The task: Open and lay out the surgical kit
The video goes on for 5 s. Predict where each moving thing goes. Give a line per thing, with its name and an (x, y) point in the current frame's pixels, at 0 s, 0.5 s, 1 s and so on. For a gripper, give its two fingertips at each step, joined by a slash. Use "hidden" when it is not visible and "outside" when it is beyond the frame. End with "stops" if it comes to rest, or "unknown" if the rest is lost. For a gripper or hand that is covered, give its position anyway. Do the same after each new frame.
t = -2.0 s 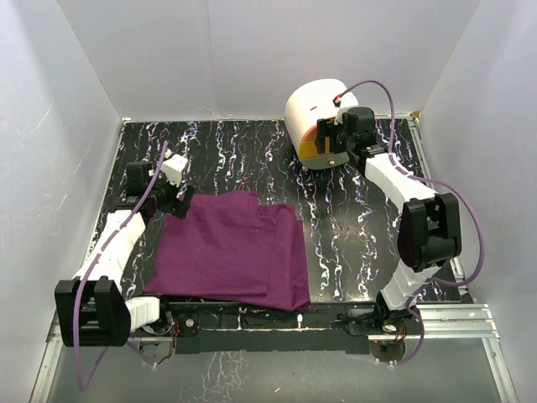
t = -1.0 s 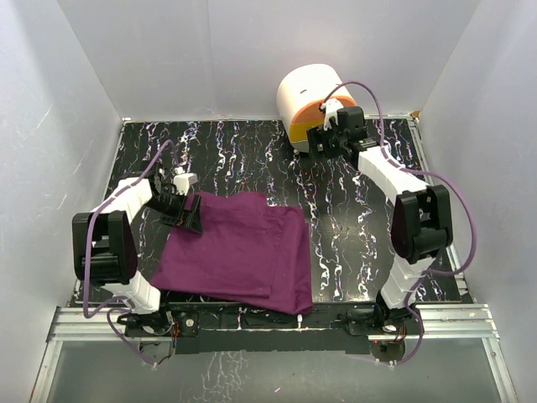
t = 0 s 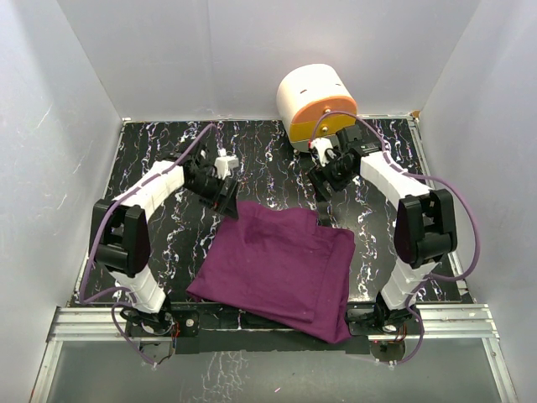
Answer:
purple cloth-wrapped surgical kit: (274, 269) (274, 269) (274, 269) (273, 261) (266, 227) (267, 222) (267, 216) (267, 212) (266, 209) (284, 205) (303, 204)
robot's left gripper: (223, 212)/(238, 218) (222, 195)/(239, 201) (221, 198)/(238, 205) (216, 195)/(234, 203) (209, 190)/(229, 200) (203, 187)/(225, 196) (168, 179)/(192, 180) (160, 174)/(186, 175) (161, 177)/(187, 178) (163, 180)/(188, 184) (172, 190)/(195, 194)
robot's right gripper: (317, 200)/(333, 186) (320, 219)/(333, 202) (318, 238)/(329, 221) (316, 236)/(318, 232) (308, 199)/(310, 197) (310, 187)/(319, 175) (267, 207)/(274, 187) (249, 240)/(255, 220) (254, 235)/(255, 232) (275, 213)/(276, 210) (298, 214)/(299, 211)

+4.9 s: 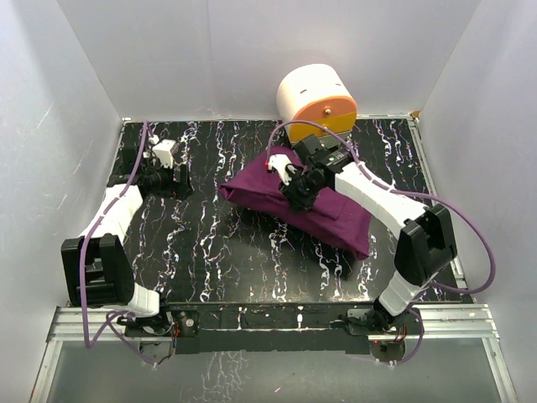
purple cloth-wrapped surgical kit: (298, 202) (317, 207) (337, 212) (337, 212) (337, 212) (336, 212) (336, 212) (336, 212) (334, 212) (316, 214) (292, 209)
small orange packet: hidden hidden (258, 194) (258, 194) (258, 194) (259, 192) (256, 182) (239, 153) (231, 141) (226, 138) (224, 137)
robot's left gripper: (169, 188)/(193, 192) (195, 189)/(215, 198) (233, 179)/(250, 193) (226, 156)/(245, 168) (224, 167)/(242, 181) (245, 186)/(257, 207) (242, 170)/(257, 190) (226, 142)/(244, 155) (218, 127)/(238, 139) (217, 134)/(238, 147) (191, 129)/(217, 143)
robot's right gripper: (293, 210)/(294, 208) (320, 227)/(321, 224) (336, 240)/(337, 237) (333, 241)/(334, 238) (332, 241)/(334, 237) (334, 241)/(336, 237) (334, 241)/(336, 237) (334, 241)/(335, 237) (328, 241)/(329, 238) (312, 244)/(313, 241) (279, 249)/(279, 245)

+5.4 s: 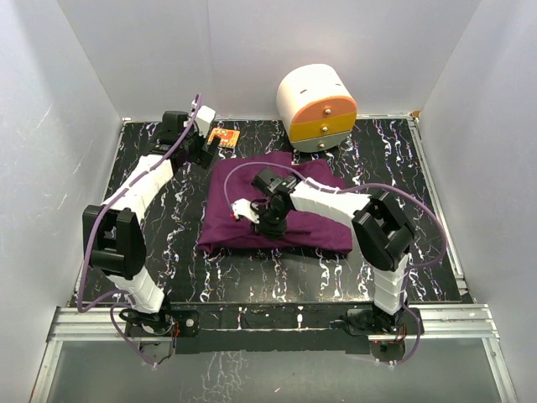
purple cloth-wrapped surgical kit: (273, 204) (272, 198) (272, 195) stops
robot's left gripper: (182, 143)/(208, 156) (180, 144)/(206, 157) (181, 147)/(207, 162) (181, 150)/(207, 165) (182, 150)/(208, 165) (183, 152)/(208, 168) (191, 157)/(214, 174) (244, 167)/(258, 191) (299, 199)/(306, 222) (304, 208)/(308, 222) (304, 210)/(304, 211)
robot's right gripper: (271, 239)/(271, 236) (267, 226)/(266, 209) (270, 187)/(278, 166) (298, 142)/(314, 134) (300, 130)/(315, 125) (297, 130)/(311, 126) (292, 133)/(309, 128) (308, 134)/(329, 125) (353, 180)/(374, 176) (350, 188)/(371, 184) (351, 186)/(372, 182)

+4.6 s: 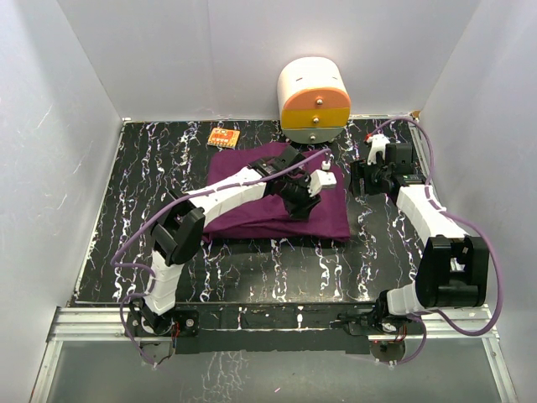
purple cloth-wrapped surgical kit: (274, 193) (274, 193) (228, 180) (231, 199) (231, 199) (231, 199) (231, 199) (234, 199) (252, 199) (264, 199) (272, 200)
robot's left gripper: (305, 211)/(308, 219) (297, 201)/(297, 202) (99, 158)/(116, 164) (97, 197)/(128, 208) (121, 184)/(153, 190) (127, 187)/(158, 193) (128, 189)/(159, 194) (131, 187)/(162, 194) (141, 194)/(170, 202) stops
robot's right gripper: (351, 188)/(372, 184) (351, 186)/(372, 182) (353, 185)/(374, 179) (297, 198)/(311, 180) (248, 233)/(251, 214) (247, 225)/(248, 220) (249, 215)/(250, 213) (324, 178)/(325, 177) (418, 211)/(436, 209) (387, 182)/(406, 178) (376, 190)/(384, 186)

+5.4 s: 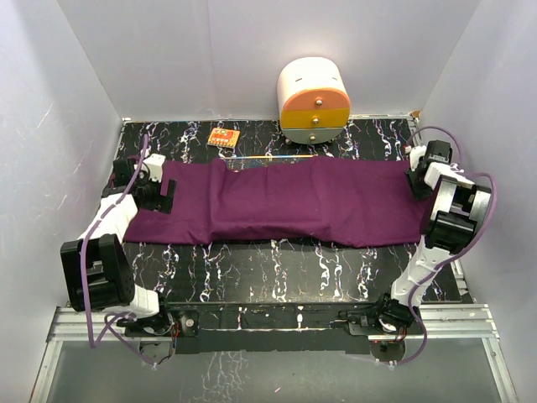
robot's left gripper: (145, 198)/(172, 205) (143, 193)/(171, 196) (120, 160)/(147, 157) (121, 156)/(142, 152) (127, 160)/(142, 158) (139, 159)/(142, 159) (141, 160)/(142, 160) (134, 139)/(135, 139) (135, 141)/(136, 141) (136, 146)/(137, 146) (137, 148)/(138, 148)
robot's right gripper: (419, 198)/(429, 195) (400, 182)/(414, 178) (375, 176)/(389, 172) (369, 172)/(384, 168) (373, 176)/(388, 172) (377, 177)/(392, 173) (382, 177)/(397, 173) (409, 153)/(426, 152) (408, 163)/(425, 162) (402, 162)/(417, 162) (405, 163)/(407, 163)

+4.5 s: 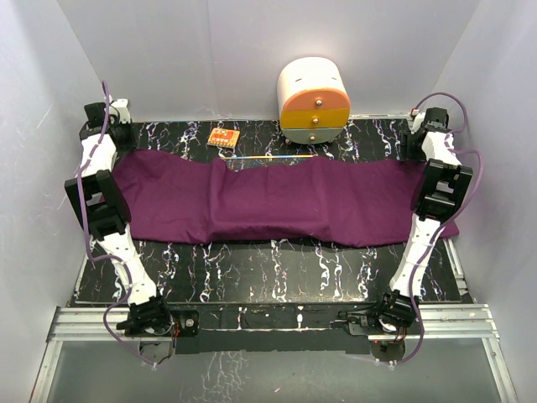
robot's left gripper: (136, 146)/(137, 146) (137, 148)/(138, 148) (138, 151)/(139, 150) (138, 151)/(140, 151) (139, 153)/(140, 153) (141, 154)/(142, 154) (143, 156)/(144, 156) (144, 159)/(145, 159) (144, 159)/(145, 159) (138, 154)/(139, 154) (136, 148)/(137, 147)
robot's right gripper: (402, 162)/(416, 162) (405, 163)/(407, 163) (384, 164)/(385, 164) (383, 159)/(388, 158) (393, 146)/(405, 145) (399, 148)/(418, 149) (397, 153)/(414, 155) (406, 154)/(412, 155) (404, 154)/(407, 154) (402, 144)/(404, 145) (404, 156)/(406, 157)

